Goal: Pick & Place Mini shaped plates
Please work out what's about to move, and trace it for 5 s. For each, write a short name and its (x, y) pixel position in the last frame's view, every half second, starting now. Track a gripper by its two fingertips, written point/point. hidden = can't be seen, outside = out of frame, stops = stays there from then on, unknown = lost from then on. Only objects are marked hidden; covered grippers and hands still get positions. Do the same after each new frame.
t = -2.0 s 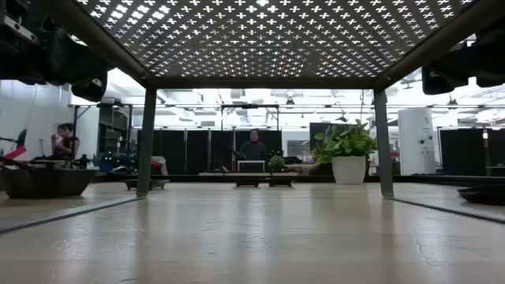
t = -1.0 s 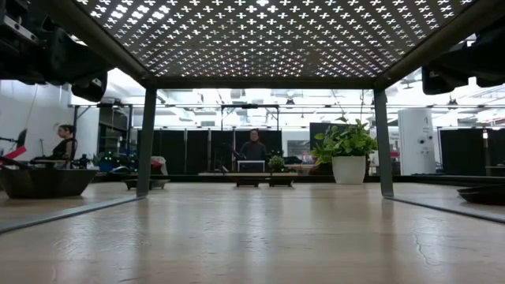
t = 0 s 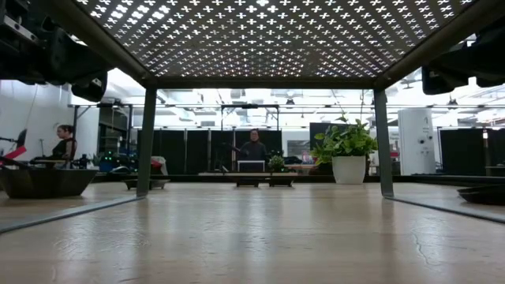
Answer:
robot's right gripper: (435, 61)/(427, 64) (435, 43)/(428, 48) outside outside outside outside outside outside outside outside outside

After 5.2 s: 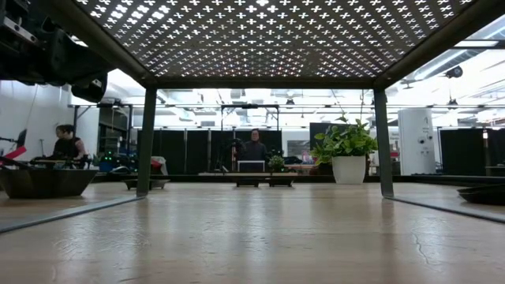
robot's right gripper: outside outside outside outside (368, 21)/(368, 21) (372, 47)/(372, 47) (369, 44)/(367, 44) outside (311, 11)/(309, 11) (280, 50)/(278, 51) (280, 83)/(279, 85)

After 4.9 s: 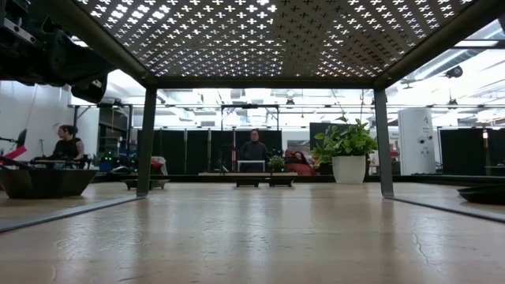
small dark shaped plate: (282, 181) (282, 181) (282, 181) (282, 181) (282, 181) (282, 181) (282, 181) (281, 181) (279, 181) (279, 174) (282, 151)
robot's right gripper: (281, 81)/(280, 83) (293, 103)/(292, 104) (294, 110)/(293, 112) (283, 128)/(282, 129) (288, 152)/(287, 151) (286, 167)/(285, 165) (285, 171)/(284, 168) (282, 178)/(282, 175) (280, 182)/(279, 179) (280, 176)/(280, 176) (284, 142)/(284, 142)

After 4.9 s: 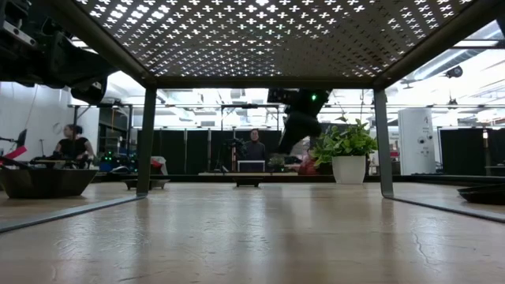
small dark shaped plate: (279, 159) (297, 118) (316, 76) (333, 50) (345, 49) (358, 47) (363, 46) stops
robot's right gripper: (280, 148)/(280, 148) (297, 100)/(297, 100) (313, 49)/(313, 49) (348, 5)/(348, 5) (380, 14)/(380, 14) (382, 23)/(382, 23) (377, 25)/(374, 25) (353, 5)/(350, 4) (289, 17)/(288, 17) (242, 46)/(243, 46) (237, 112)/(238, 108)

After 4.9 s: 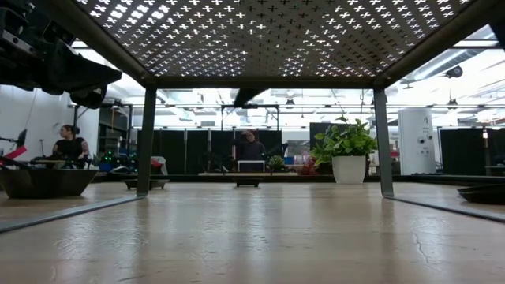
small dark shaped plate: (248, 181) (248, 181) (248, 181) (248, 181) (248, 181) (248, 181) (248, 181) (248, 181) (248, 174) (248, 166) (255, 127)
robot's right gripper: (238, 105)/(239, 101) (235, 131)/(235, 126) (248, 150)/(247, 146) (249, 163)/(247, 159) (250, 167)/(248, 162) (253, 174)/(252, 170) (251, 177)/(250, 173) (250, 181)/(249, 178) (249, 179)/(249, 179) (250, 160)/(250, 160) (254, 122)/(254, 122)

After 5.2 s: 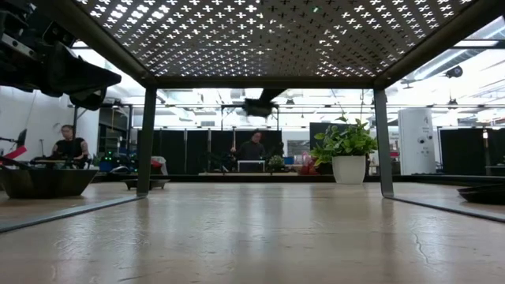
small dark shaped plate: (258, 108) (297, 77) (323, 58) (343, 48) (353, 44) stops
robot's right gripper: (263, 103)/(263, 103) (296, 59)/(296, 59) (336, 22)/(336, 22) (363, 3)/(363, 3) (370, 24)/(369, 24) (369, 22)/(366, 24) outside (305, 11)/(303, 13) (266, 28)/(266, 30) (255, 15)/(255, 15) (285, 0)/(285, 0)

